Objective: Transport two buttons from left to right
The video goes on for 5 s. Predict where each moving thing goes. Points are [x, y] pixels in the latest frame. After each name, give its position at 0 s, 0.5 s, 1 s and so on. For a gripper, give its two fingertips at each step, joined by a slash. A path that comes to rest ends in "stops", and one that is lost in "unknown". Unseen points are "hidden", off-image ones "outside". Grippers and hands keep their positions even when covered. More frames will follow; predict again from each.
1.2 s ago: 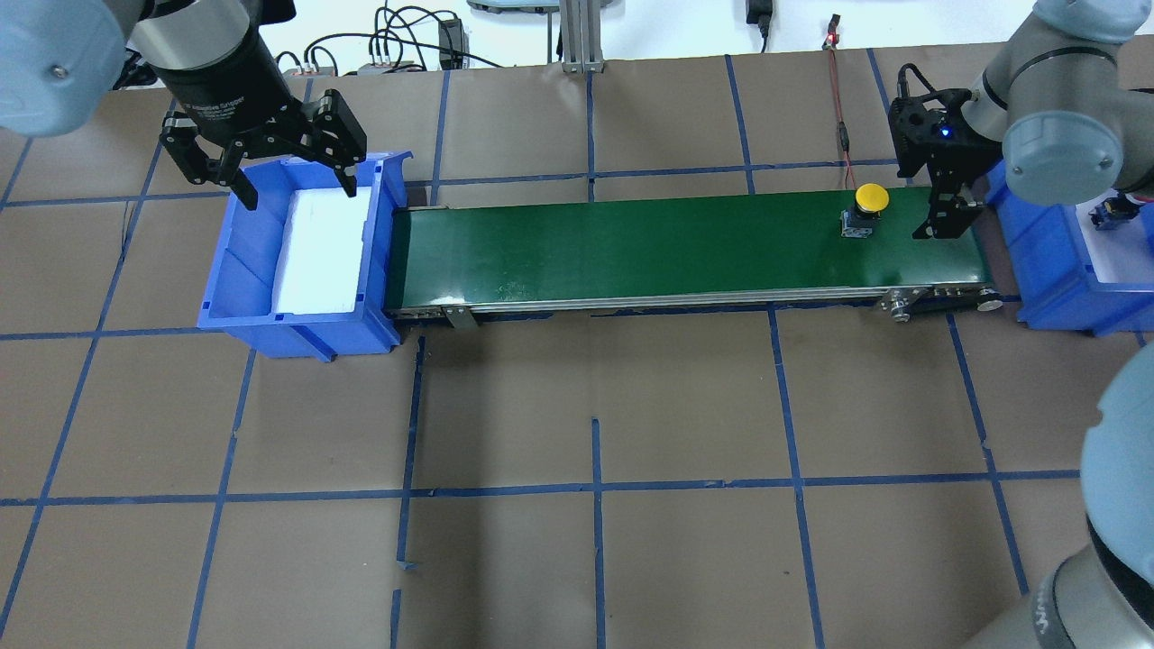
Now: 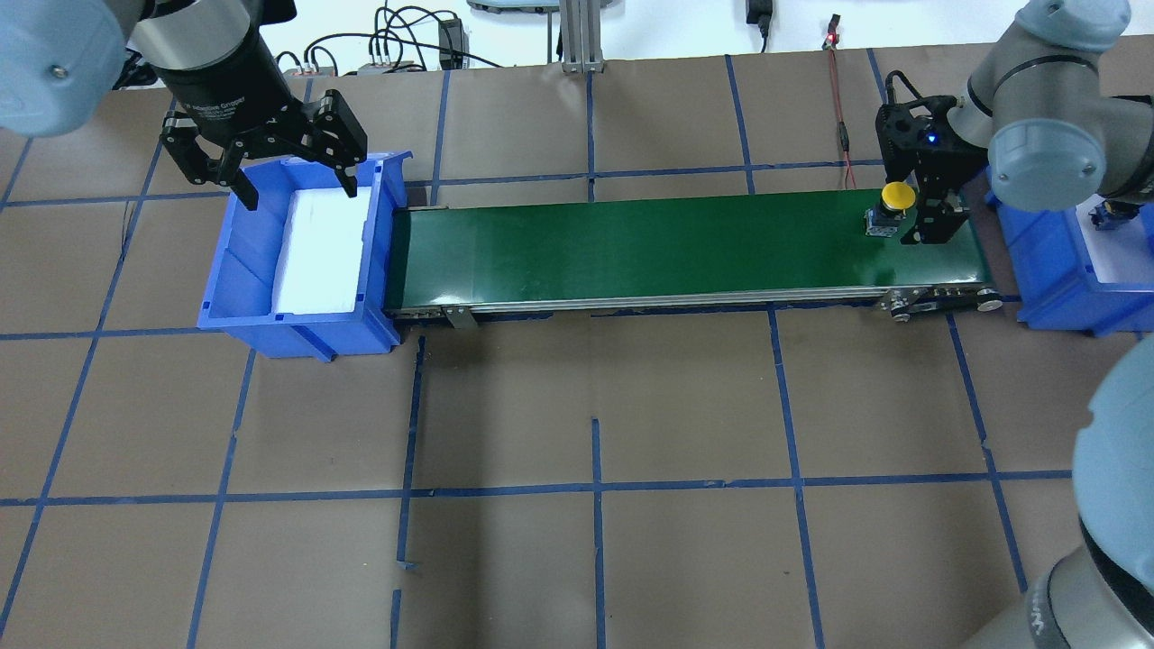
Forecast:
yellow push button: [889, 207] [897, 207] [906, 197] [931, 162] [1036, 109] [1087, 133] [1094, 162] [1087, 192] stops
robot's right gripper: [907, 239]/[894, 183] [905, 240]/[892, 186] [911, 229]/[903, 194] [927, 190]/[922, 167] [1031, 128]/[1027, 104] [1096, 153]/[1090, 130] [1091, 194]/[1083, 173] [1076, 219]/[1066, 194] [1101, 217]/[1080, 162] [1120, 167]/[1119, 106] [963, 129]/[1003, 80]

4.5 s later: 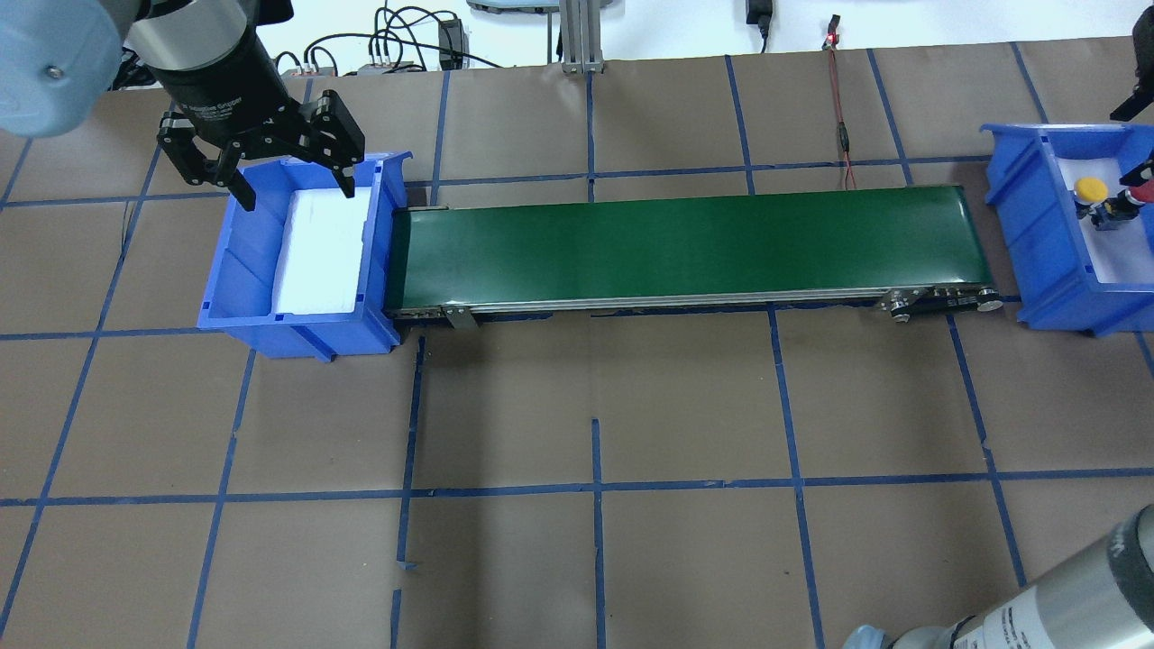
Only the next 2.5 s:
robot's right gripper: [1116, 164]/[1117, 104] [950, 128]/[992, 80] [791, 136]/[864, 115] [770, 133]/[855, 137] stops

